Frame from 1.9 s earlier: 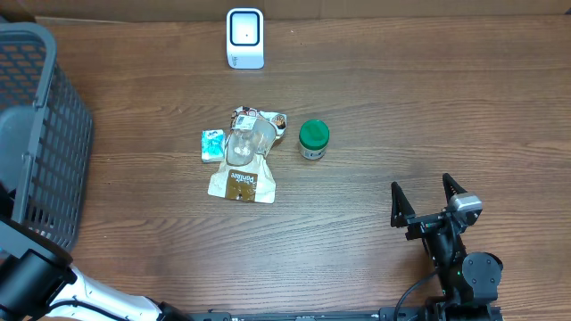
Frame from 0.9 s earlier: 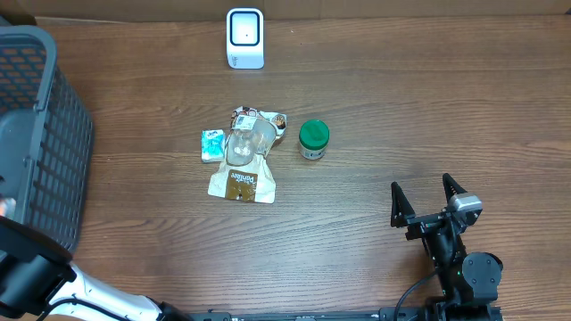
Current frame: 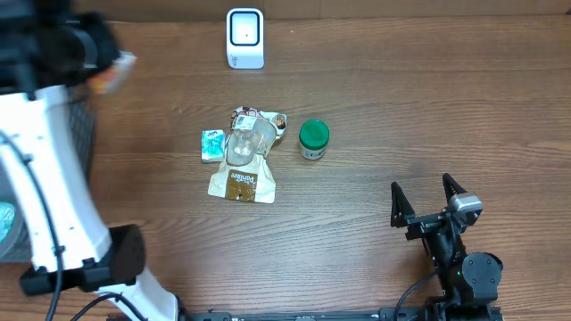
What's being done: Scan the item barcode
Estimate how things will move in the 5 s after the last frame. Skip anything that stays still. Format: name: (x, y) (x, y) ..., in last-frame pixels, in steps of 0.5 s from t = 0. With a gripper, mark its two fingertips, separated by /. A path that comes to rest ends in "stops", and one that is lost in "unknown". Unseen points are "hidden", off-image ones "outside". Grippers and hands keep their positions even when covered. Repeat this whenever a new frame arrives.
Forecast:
small orange packet: (111, 73) (249, 98) (269, 135) (282, 162) (286, 174) (287, 178) stops
robot's left gripper: (119, 51)/(119, 51) (254, 82)/(254, 82) (277, 123)/(277, 123) (271, 159)/(297, 135) (252, 117)/(286, 91) (83, 81)/(120, 50) outside/(3, 106) outside/(8, 189) outside/(6, 200) outside/(8, 204) outside/(12, 217)

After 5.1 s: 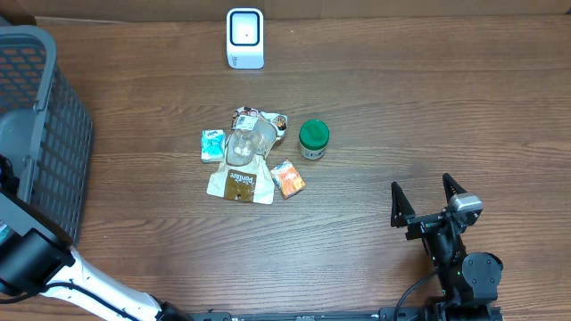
small orange packet: (287, 178) (287, 178) (287, 178) (287, 178) (287, 178) (287, 178) (287, 178) (293, 177) (301, 175) stops
teal wipes pack: (2, 223) (2, 223) hidden (86, 47) (192, 150) hidden hidden hidden (217, 153) (210, 153) (208, 153)
small teal and white tissue pack: (213, 145) (213, 145) (213, 145) (213, 145) (213, 145) (214, 145) (215, 145) (224, 145) (236, 145) stops
beige and brown snack pouch: (247, 156) (247, 156) (247, 156) (247, 156) (247, 156) (247, 156) (247, 156) (255, 157) (264, 158) stops
robot's left gripper: (5, 226)/(11, 221) (17, 215)/(17, 214) outside (105, 72)/(105, 72) (209, 136)/(209, 136) (193, 141)/(193, 141) (197, 141)/(198, 141) (224, 148)/(224, 148) (238, 147)/(238, 147) (212, 142)/(215, 141) (190, 142)/(222, 132)

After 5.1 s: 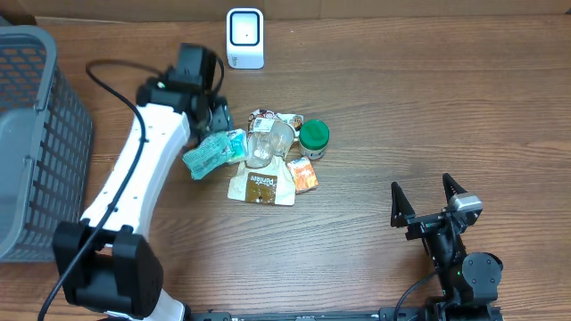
robot's left gripper: (187, 129)/(221, 119) (133, 82)/(187, 80) (86, 83)/(139, 72) (72, 87)/(128, 76) stops
robot's right gripper: (396, 185)/(442, 176) (396, 185)/(442, 176) (396, 185)/(442, 176) (396, 185)/(442, 176) (396, 185)/(442, 176) (397, 185)/(442, 176) (397, 184)/(442, 176) (390, 190)/(433, 179) (397, 177)/(442, 168) (379, 142)/(418, 140) (359, 145)/(382, 148)

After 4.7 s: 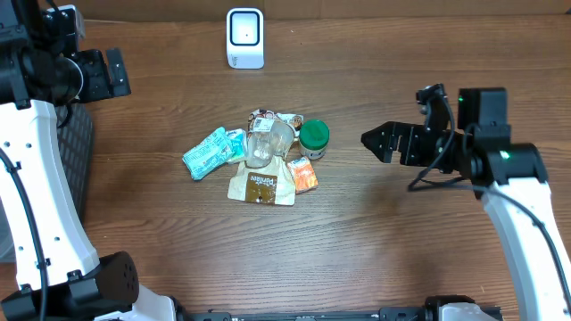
small orange packet: (302, 175) (302, 175) (302, 175) (302, 175) (302, 175) (302, 175) (302, 175) (304, 182) (307, 187) (294, 180) (282, 157)
robot's right gripper: (365, 140)/(398, 142) (348, 151)/(369, 154) (344, 152)/(362, 155) (331, 152)/(351, 155) (326, 150)/(345, 151) (309, 170)/(325, 171) (304, 177)/(318, 179) (309, 186)/(309, 186) (317, 194)/(317, 194) (305, 189)/(306, 189) (298, 144)/(298, 144)

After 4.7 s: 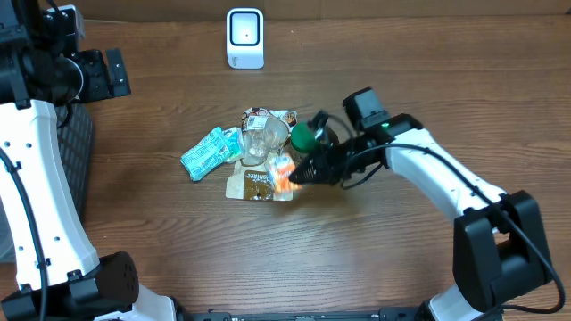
small orange packet: (284, 174) (280, 147) (277, 119) (273, 92) hidden (244, 33) (242, 31) hidden (295, 4) (395, 70) (407, 119)
robot's right gripper: (292, 177)/(292, 177) (297, 136)/(297, 136) (278, 140)/(278, 140) (284, 102)/(284, 102) (262, 13)/(263, 13) (253, 25)/(253, 25) (251, 34)/(252, 34) (256, 35)/(256, 35) (324, 29)/(324, 29) (403, 82)/(403, 82) (412, 126)/(412, 126)

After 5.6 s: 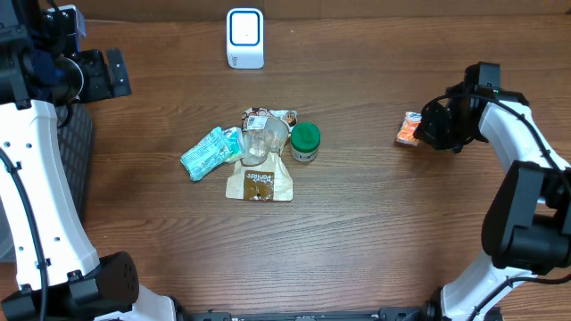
small orange packet: (410, 128) (418, 134) (426, 136) stops
green-lidded jar: (305, 143) (305, 143) (305, 143) (305, 143) (305, 143) (305, 142) (306, 141) (312, 139) (325, 141) stops
robot's right gripper: (417, 135)/(417, 135) (424, 133)/(429, 137) (417, 132)/(436, 144) (331, 118)/(365, 115) (299, 147)/(325, 120) (296, 152)/(318, 126) (299, 146)/(315, 131) (308, 144)/(331, 139) (314, 142)/(344, 142) (309, 137)/(349, 137) (312, 138)/(344, 134)

